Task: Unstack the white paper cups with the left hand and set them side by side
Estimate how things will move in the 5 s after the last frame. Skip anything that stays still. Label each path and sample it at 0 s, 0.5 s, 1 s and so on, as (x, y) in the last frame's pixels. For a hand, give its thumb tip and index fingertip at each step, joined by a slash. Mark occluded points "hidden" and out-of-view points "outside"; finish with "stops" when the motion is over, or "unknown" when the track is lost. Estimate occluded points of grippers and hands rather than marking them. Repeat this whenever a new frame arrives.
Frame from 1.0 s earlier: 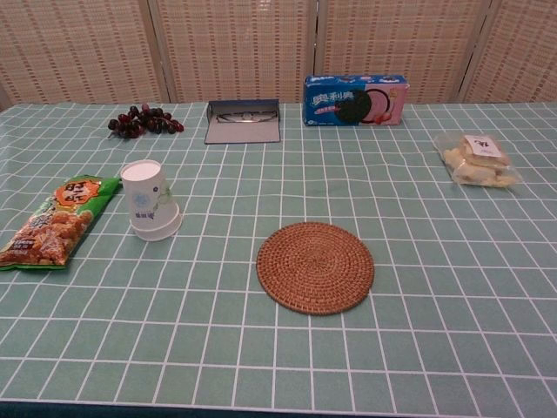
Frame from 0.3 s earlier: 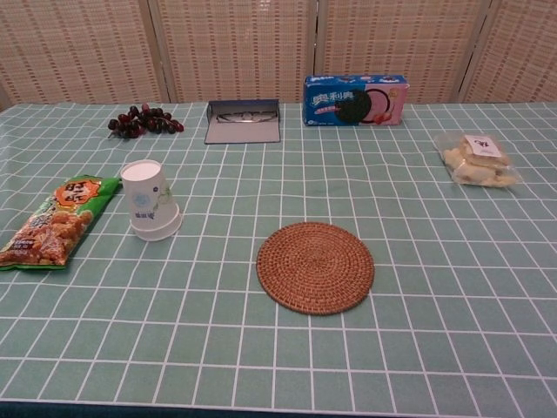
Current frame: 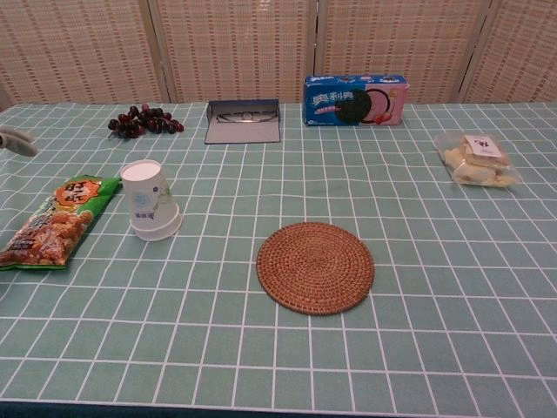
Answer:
white paper cup: (149, 196) (149, 196) (149, 196) (149, 196) (149, 196) (149, 197) (149, 197) (148, 197) (148, 190) (141, 169) (111, 128)
left robot hand: (0, 201)/(36, 154) (57, 190)/(110, 145) (100, 181)/(148, 144) (109, 186)/(158, 151) (112, 188)/(158, 156) (119, 189)/(162, 160) (125, 188)/(163, 166) (129, 187)/(163, 169) (128, 180)/(163, 163) (120, 159)/(156, 141) (87, 116)/(125, 97)

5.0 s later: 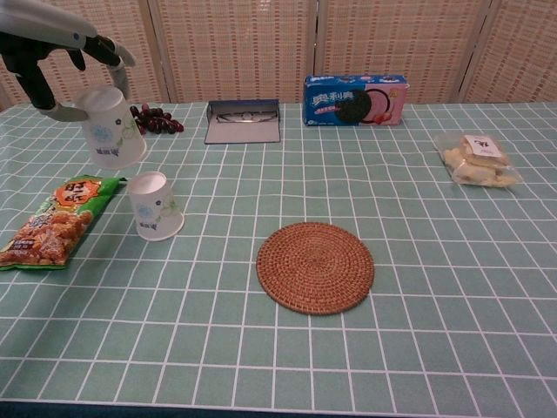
white paper cup: (111, 128) (74, 132) (71, 151) (80, 169) (91, 186) (98, 198) (105, 205) stops
left robot hand: (87, 116)/(125, 97) (48, 120)/(88, 100) (44, 139)/(84, 119) (55, 159)/(92, 139) (66, 177)/(101, 157) (75, 189)/(108, 169) (82, 196)/(114, 176) (83, 200)/(114, 180) (81, 198)/(115, 172) (77, 197)/(118, 162) outside

